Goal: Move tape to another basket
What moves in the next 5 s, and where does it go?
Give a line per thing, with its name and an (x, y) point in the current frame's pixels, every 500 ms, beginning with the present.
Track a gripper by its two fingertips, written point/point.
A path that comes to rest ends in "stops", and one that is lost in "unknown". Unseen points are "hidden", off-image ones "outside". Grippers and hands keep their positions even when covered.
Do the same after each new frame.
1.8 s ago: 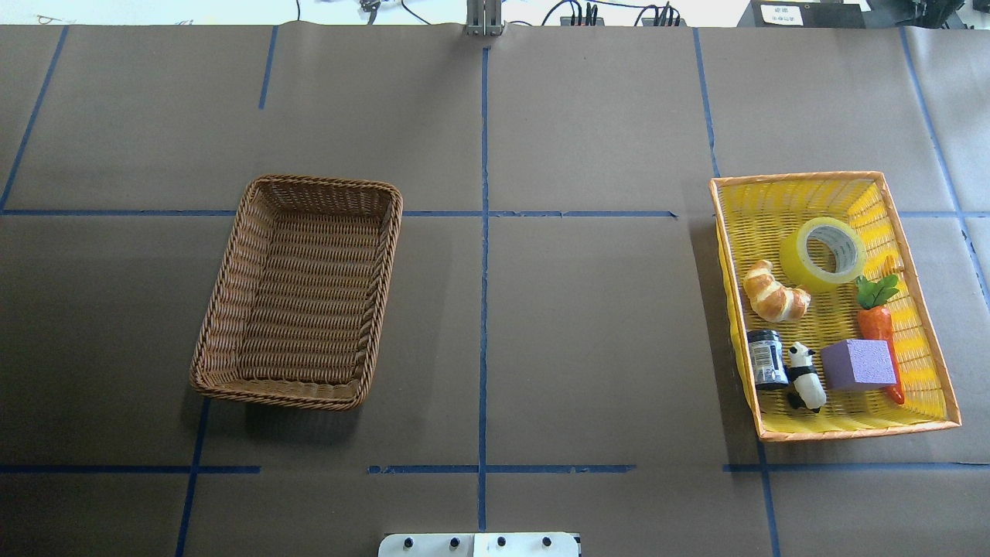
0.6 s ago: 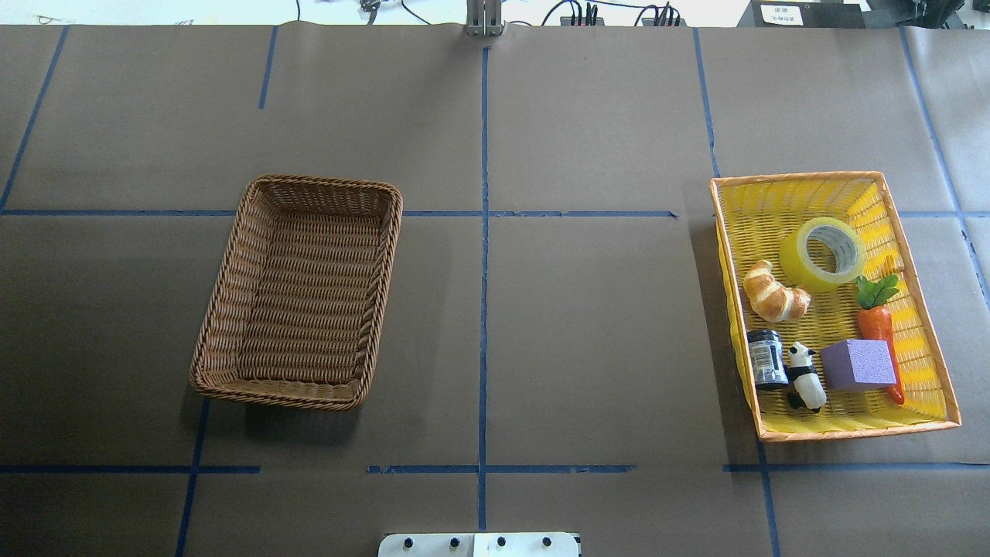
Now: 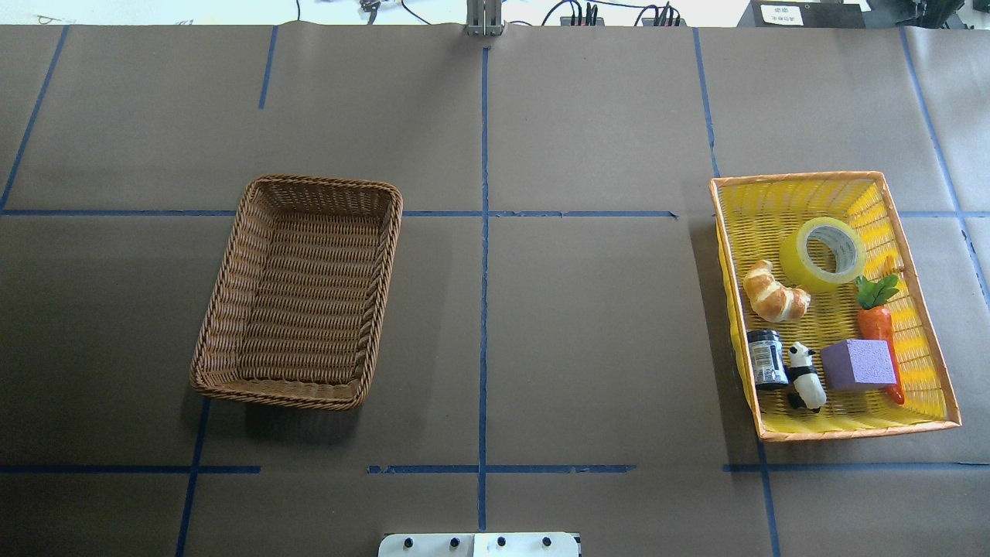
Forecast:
yellow tape roll: (821, 254) (821, 254) (821, 254) (821, 254) (820, 254) (796, 231) (719, 202) (609, 213) (574, 216) (553, 227) (549, 252)
robot's left gripper: outside outside outside outside outside outside outside (76, 194)/(119, 168) (286, 228)/(326, 184) (404, 262)/(424, 197) (461, 275)/(462, 198)
robot's right gripper: outside (890, 243)/(940, 237) (841, 241)/(888, 233) (830, 253)/(870, 244) (835, 258)/(856, 253) (830, 226)/(839, 224) (737, 206)/(748, 208) (635, 231)/(647, 236) (601, 233)/(612, 240) (565, 233)/(573, 244) (567, 285)/(571, 298)

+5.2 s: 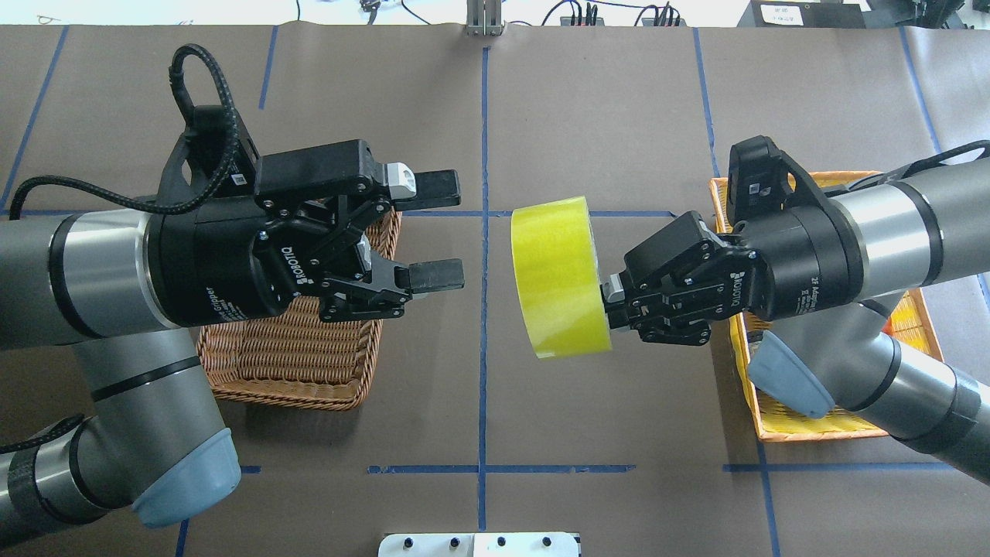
yellow tape roll: (560, 277) (556, 297) (546, 307) (542, 311) (540, 314) (535, 299) (506, 274) (436, 271) (345, 271) (303, 274) (296, 280)
robot's left gripper: (466, 267)/(462, 187) (496, 283)/(490, 200) (515, 291)/(510, 207) (530, 294)/(526, 215) (546, 285)/(546, 235) (545, 256)/(545, 255) (507, 229)/(507, 228) (454, 241)/(454, 241) (379, 254)/(379, 254) (330, 265)/(331, 265) (331, 275)/(331, 275)
robot's right gripper: (571, 307)/(575, 320) (565, 329)/(568, 341) (552, 337)/(555, 350) (548, 340)/(551, 353) (547, 343)/(550, 356) (557, 319)/(567, 371) (614, 298)/(616, 354) (694, 208)/(696, 258) (746, 187)/(767, 216) (803, 198)/(838, 210) (826, 220)/(865, 225)

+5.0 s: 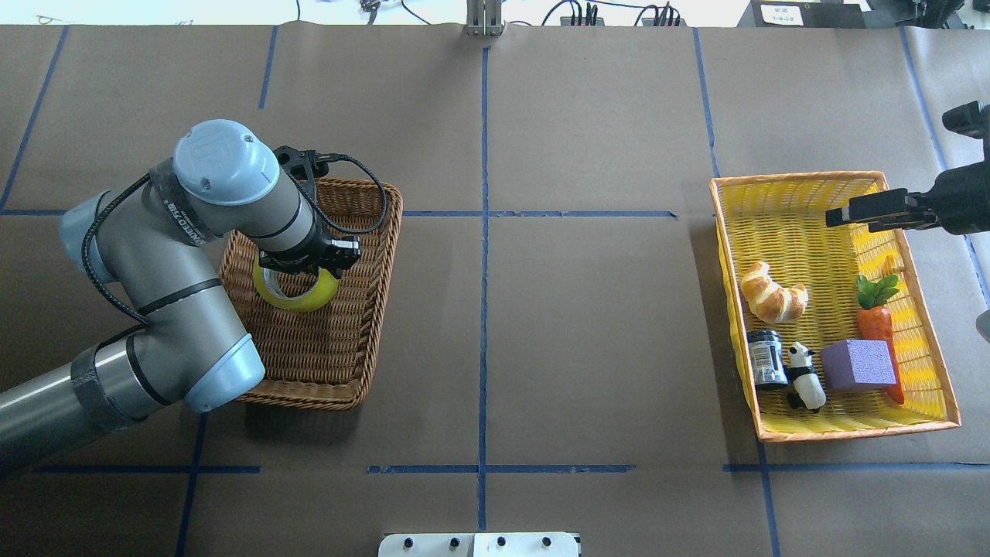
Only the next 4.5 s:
robot's left gripper: (331, 274)/(331, 274) (331, 289)/(332, 289) (330, 292)/(336, 292) (288, 264)/(349, 258) (151, 189)/(213, 192) outside outside outside outside outside
robot's right gripper: (825, 219)/(865, 224) (827, 223)/(867, 228) (827, 223)/(866, 228) (837, 215)/(876, 221) (922, 194)/(966, 193) outside outside outside outside outside

